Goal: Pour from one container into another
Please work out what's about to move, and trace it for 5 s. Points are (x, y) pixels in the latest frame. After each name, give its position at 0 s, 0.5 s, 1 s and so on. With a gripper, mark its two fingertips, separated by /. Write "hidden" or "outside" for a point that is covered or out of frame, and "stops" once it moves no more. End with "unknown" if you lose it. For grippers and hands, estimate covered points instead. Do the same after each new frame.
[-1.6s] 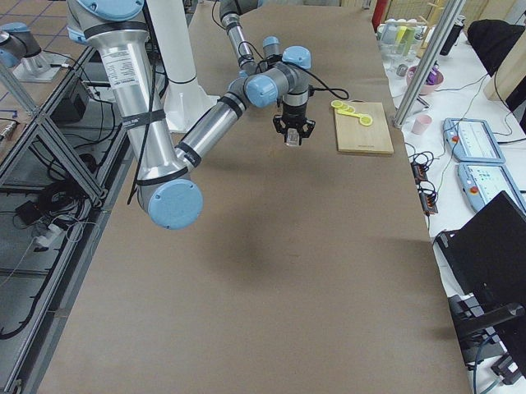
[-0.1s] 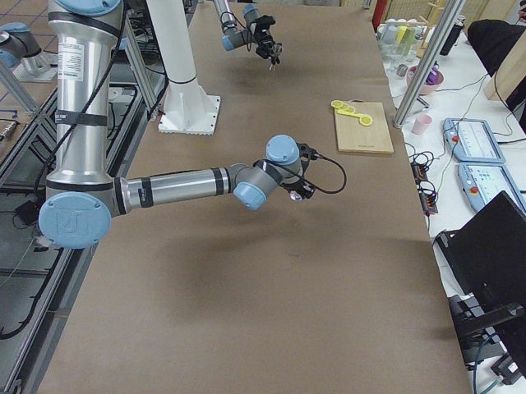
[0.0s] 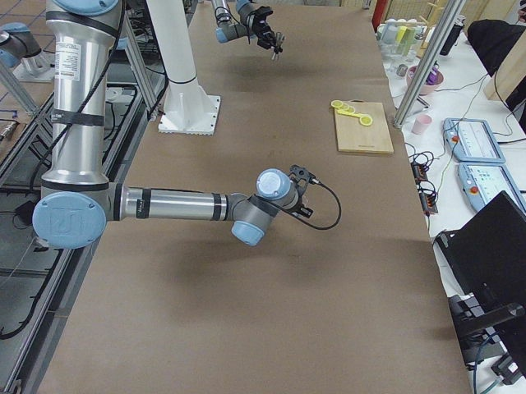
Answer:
small clear glass cup: hidden hidden (297, 229) (294, 237) (297, 239) (295, 237) (292, 236) (290, 236) stops
metal jigger: (278, 47) (286, 43) (296, 39) (305, 35) (308, 30) (307, 31) (305, 32) (303, 36) (302, 37) stops
robot's left gripper: (283, 53)/(280, 54) (294, 45)/(292, 47) (301, 44)/(300, 47) (311, 38)/(311, 40) (313, 33)/(314, 36) (312, 32)/(313, 34) (310, 34)/(311, 35) (307, 39)/(309, 40) (306, 41)/(308, 42) stops
robot's right gripper: (293, 207)/(304, 214) (289, 223)/(300, 231) (290, 232)/(300, 241) (289, 238)/(298, 248) (290, 239)/(299, 248) (288, 237)/(297, 246) (285, 236)/(295, 244) (283, 237)/(293, 245) stops

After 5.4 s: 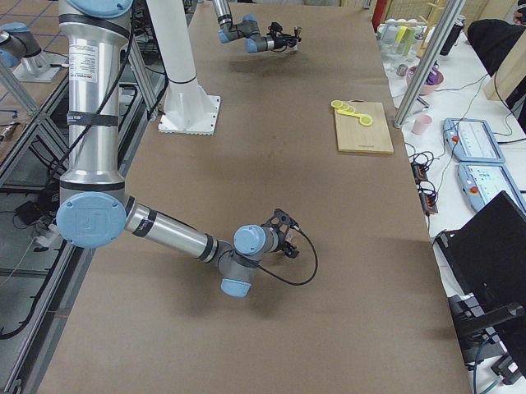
robot's left gripper: (301, 40)/(302, 41) (300, 41)/(302, 42) (298, 40)/(302, 44) (296, 37)/(303, 44) (294, 29)/(301, 36) (293, 20)/(300, 28) (295, 18)/(300, 28) (297, 31)/(300, 43) (297, 48)/(294, 62) (300, 53)/(292, 66) (310, 42)/(299, 52)
robot's right gripper: (276, 234)/(294, 249) (271, 235)/(289, 250) (255, 242)/(272, 258) (240, 254)/(255, 274) (245, 254)/(254, 278) (248, 260)/(254, 286) (256, 267)/(257, 295) (253, 269)/(250, 296) (250, 260)/(247, 288) stops

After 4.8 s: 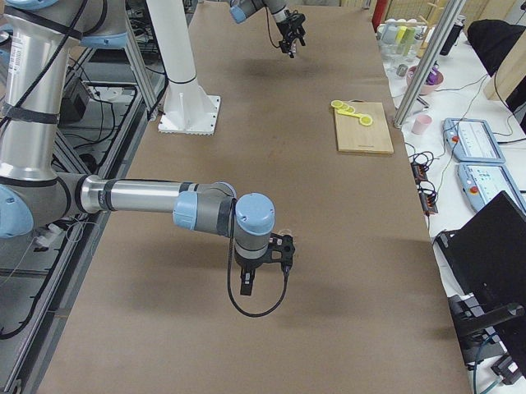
robot's left gripper: (305, 48)/(294, 60) (316, 27)/(305, 37) (311, 3)/(303, 10) outside outside outside stops
robot's right gripper: (249, 259)/(246, 289) (249, 261)/(244, 291) (254, 268)/(252, 298) stops

